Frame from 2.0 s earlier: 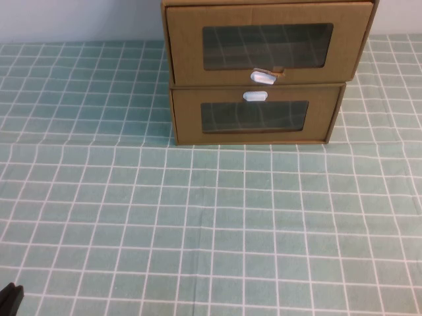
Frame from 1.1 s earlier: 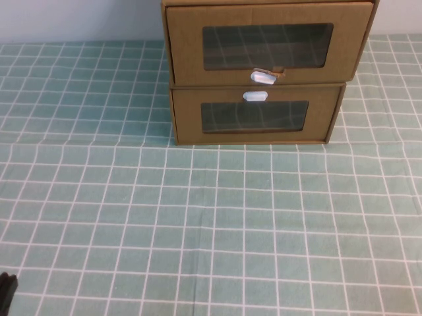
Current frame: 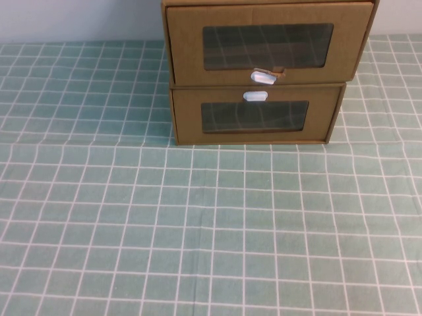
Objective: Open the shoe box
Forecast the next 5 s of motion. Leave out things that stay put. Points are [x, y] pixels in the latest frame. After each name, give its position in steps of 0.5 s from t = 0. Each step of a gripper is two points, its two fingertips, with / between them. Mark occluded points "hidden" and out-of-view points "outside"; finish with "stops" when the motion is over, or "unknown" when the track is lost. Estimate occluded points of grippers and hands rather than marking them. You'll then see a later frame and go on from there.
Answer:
brown cardboard shoe box drawer: [267, 45] [267, 45] [267, 46] [268, 48] [268, 50] [268, 49] [267, 47] [262, 49] [262, 51] [263, 57] [263, 57]
left gripper: outside outside outside outside outside outside [226, 0]/[218, 3] [241, 1]/[232, 5] [241, 1]/[232, 7] [244, 4]/[237, 11] [244, 4]/[237, 11]
right gripper: outside outside outside outside outside outside [310, 91]/[302, 111] [285, 101]/[278, 125] [282, 90]/[272, 114] [262, 83]/[255, 105] [261, 83]/[254, 102]

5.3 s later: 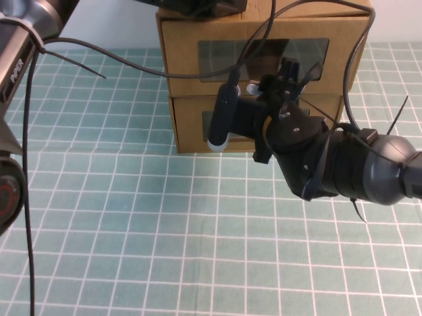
brown cardboard shoe box drawer: [264, 57] [262, 56] [260, 58] [260, 66] [260, 99] [260, 104] [259, 110] [260, 111] [260, 115] stops
left gripper: [244, 4]/[237, 11] [243, 4]/[237, 11] [241, 4]/[235, 12] [237, 0]/[229, 5] [237, 0]/[229, 5] outside outside outside outside outside outside
right gripper: [260, 82]/[254, 100] [258, 79]/[254, 90] [255, 84]/[253, 92] [254, 107]/[252, 115] [251, 175]/[249, 184] [253, 187]/[248, 200] [255, 199]/[247, 217] [260, 199]/[248, 224] [326, 135]/[305, 176] outside outside

